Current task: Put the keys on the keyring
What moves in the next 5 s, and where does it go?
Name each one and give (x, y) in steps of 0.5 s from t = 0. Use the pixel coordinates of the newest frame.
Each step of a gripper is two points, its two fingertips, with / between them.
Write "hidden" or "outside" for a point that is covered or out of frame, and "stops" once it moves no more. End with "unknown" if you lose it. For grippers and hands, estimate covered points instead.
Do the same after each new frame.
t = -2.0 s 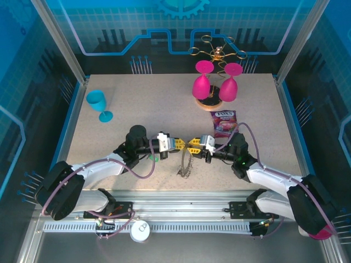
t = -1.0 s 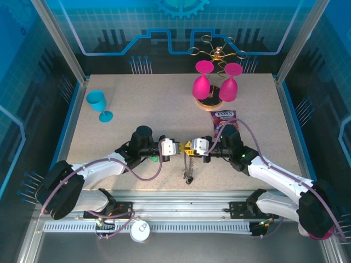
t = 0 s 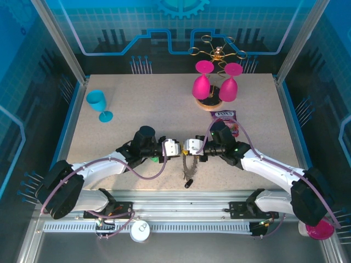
large metal keyring: (189, 162) (186, 161) (186, 158) (185, 156) (186, 156) (186, 157) stops
robot's right gripper: (184, 150)/(184, 150) (184, 151)/(185, 145) (188, 150)/(189, 145) (188, 149)/(188, 149) (187, 153)/(188, 147) (188, 152)/(189, 148) (188, 151)/(188, 150) (186, 151)/(186, 150) (190, 153)/(191, 146) (187, 153)/(187, 148) (187, 152)/(187, 151)

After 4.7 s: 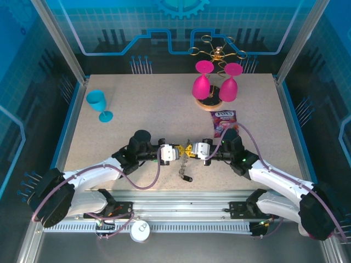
large metal keyring: (184, 158) (184, 158) (184, 159) (181, 148) (172, 133) (157, 127) (154, 126) (154, 127) (164, 134) (169, 139) (168, 139)
key with black tag: (186, 178) (188, 179) (189, 179) (188, 168) (180, 151) (165, 141) (164, 136) (163, 136) (174, 143) (178, 147) (176, 147)
key with green tag: (153, 158) (153, 158) (153, 158) (153, 158) (153, 158) (153, 158) hidden hidden (189, 171) hidden hidden
robot's left gripper: (184, 150)/(184, 151) (184, 149)/(184, 151) (183, 151)/(183, 151) (180, 141)/(180, 141) (170, 128)/(170, 128) (152, 116)/(152, 116) (149, 118)/(149, 118) (149, 118)/(149, 118) (158, 123)/(158, 123) (164, 130)/(164, 130) (164, 130)/(164, 130)
robot's right gripper: (186, 151)/(186, 150) (187, 151)/(187, 150) (186, 153)/(186, 149) (201, 139)/(208, 132) (192, 150)/(196, 144) (159, 170)/(164, 160) (149, 160)/(154, 151) (153, 159)/(154, 157) (185, 167)/(188, 163) (191, 164)/(199, 160) (186, 168)/(191, 162)

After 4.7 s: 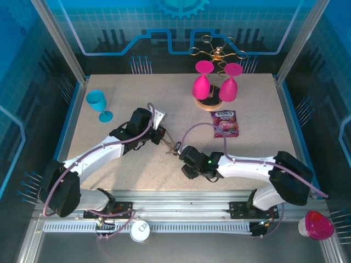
large metal keyring: (168, 139) (168, 139) (167, 139) (168, 138) (170, 138) (171, 139) (171, 140) (171, 140) (177, 150) (179, 153) (179, 154)
key with black tag: (176, 147) (176, 147) (176, 147) (176, 147) (177, 148) (178, 149) (178, 149) (178, 150) (183, 162) (182, 169) (182, 169)
key with green tag: hidden hidden hidden (194, 170) (195, 171) (195, 168) (194, 164) (193, 159) (191, 155) (188, 150) (185, 149)
robot's left gripper: (164, 130)/(164, 130) (164, 130)/(164, 130) (164, 130)/(164, 131) (163, 129)/(163, 129) (167, 130)/(167, 130) (167, 130)/(167, 130) (167, 131)/(167, 131) (168, 132)/(168, 132) (175, 141)/(175, 141) (178, 146)/(178, 146) (179, 147)/(179, 147)
robot's right gripper: (187, 169)/(194, 163) (185, 167)/(189, 162) (188, 167)/(190, 165) (193, 159)/(193, 159) (197, 164)/(197, 164) (198, 165)/(199, 164) (197, 167)/(197, 167) (195, 157)/(195, 156) (191, 151)/(191, 150) (187, 147)/(187, 147) (184, 146)/(184, 146)

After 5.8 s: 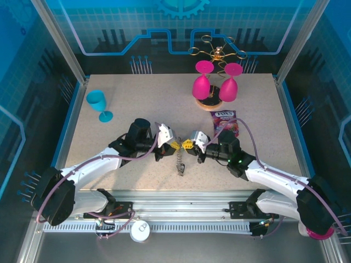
key with black tag: (182, 170) (182, 168) (182, 165) (182, 164) (180, 163) (181, 165) (183, 167) (184, 169) (178, 169) stops
key with green tag: (184, 148) (183, 147) (182, 145) (181, 143) (182, 140) (182, 141) (182, 143) (182, 145) stops
robot's left gripper: (179, 148)/(179, 148) (179, 147)/(179, 147) (179, 144)/(179, 144) (178, 142)/(178, 142) (178, 139)/(178, 139) (176, 138)/(176, 138) (177, 137)/(177, 137) (178, 142)/(178, 142) (179, 143)/(179, 143) (178, 138)/(179, 141) (178, 143)/(178, 143)
robot's right gripper: (183, 145)/(183, 144) (184, 142)/(184, 142) (184, 140)/(184, 140) (182, 138)/(182, 138) (183, 135)/(183, 135) (183, 135)/(183, 135) (189, 135)/(196, 130) (184, 146)/(186, 139) (182, 143)/(183, 142) (181, 141)/(181, 141) (180, 146)/(181, 137)

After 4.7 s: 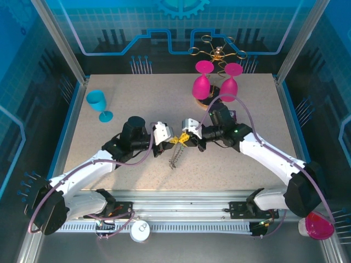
large metal keyring: (177, 150) (179, 155) (177, 153) (176, 152) (177, 152) (178, 154) (178, 157) (180, 157) (184, 156) (185, 155) (179, 156)
key with black tag: (173, 165) (181, 170) (176, 170) (171, 169) (173, 170) (176, 174) (178, 178) (183, 179) (186, 176) (186, 175) (182, 172)
robot's right gripper: (180, 141)/(180, 141) (184, 151)/(185, 142) (183, 143)/(184, 141) (181, 144)/(181, 144) (181, 144)/(182, 138) (181, 142)/(181, 141) (182, 151)/(182, 143) (182, 150)/(182, 145) (184, 149)/(185, 142) (183, 146)/(183, 146) (181, 148)/(181, 143)

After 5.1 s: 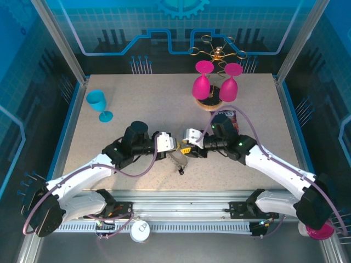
key with black tag: (181, 171) (185, 175) (181, 177) (182, 177) (186, 172) (167, 166) (173, 170) (188, 178) (183, 177) stops

